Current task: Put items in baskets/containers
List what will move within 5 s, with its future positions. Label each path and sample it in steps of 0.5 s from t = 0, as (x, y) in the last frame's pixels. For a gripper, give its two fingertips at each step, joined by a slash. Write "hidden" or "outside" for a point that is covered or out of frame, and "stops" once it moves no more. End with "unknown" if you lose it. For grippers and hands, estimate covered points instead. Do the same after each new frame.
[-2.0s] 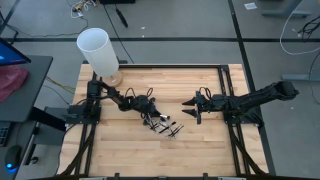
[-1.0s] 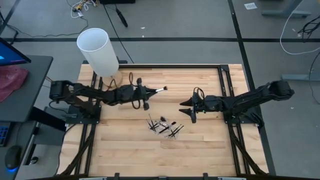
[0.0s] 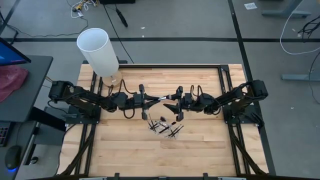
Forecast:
black makeup brush with silver ferrule: (161, 99) (161, 100) (163, 101) (171, 106) (167, 119) (165, 124) (165, 126) (166, 127) stops
robot's left gripper: (160, 99)/(160, 101) (160, 99)/(160, 101) (160, 100)/(160, 105) (153, 92)/(155, 98) (142, 93)/(145, 97) stops
robot's right gripper: (164, 104)/(164, 97) (161, 101)/(161, 98) (161, 100)/(161, 99) (173, 101)/(173, 100) (166, 119)/(165, 118) (160, 125)/(160, 124) (160, 126)/(159, 125) (159, 126)/(159, 125) (159, 127)/(159, 124) (162, 125)/(161, 118) (184, 128)/(184, 123)

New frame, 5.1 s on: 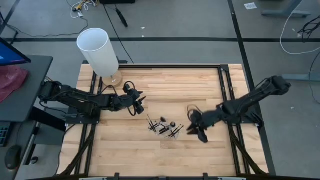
black makeup brush with silver ferrule: (167, 128) (167, 128) (165, 125) (163, 123) stops
robot's left gripper: (143, 92)/(146, 97) (143, 92)/(146, 96) (144, 92)/(146, 96) (144, 92)/(146, 96) (144, 92)/(146, 96) (143, 92)/(146, 96) (143, 92)/(146, 96) (143, 92)/(146, 96) (144, 92)/(146, 96) (145, 95)/(147, 99) (143, 102)/(143, 103)
robot's right gripper: (187, 133)/(187, 129) (184, 138)/(184, 138) (177, 131)/(177, 131) (176, 127)/(176, 127) (181, 123)/(181, 123) (192, 116)/(192, 116) (199, 113)/(199, 113) (203, 111)/(203, 111) stops

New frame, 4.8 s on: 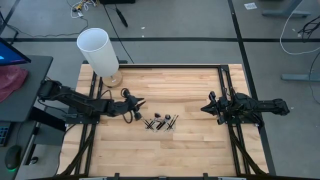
robot's left gripper: (145, 98)/(146, 101) (137, 99)/(137, 99) (136, 99)/(136, 99) (130, 99)/(130, 99) (127, 100)/(127, 100) (125, 99)/(125, 99) (126, 105)/(126, 106) stops

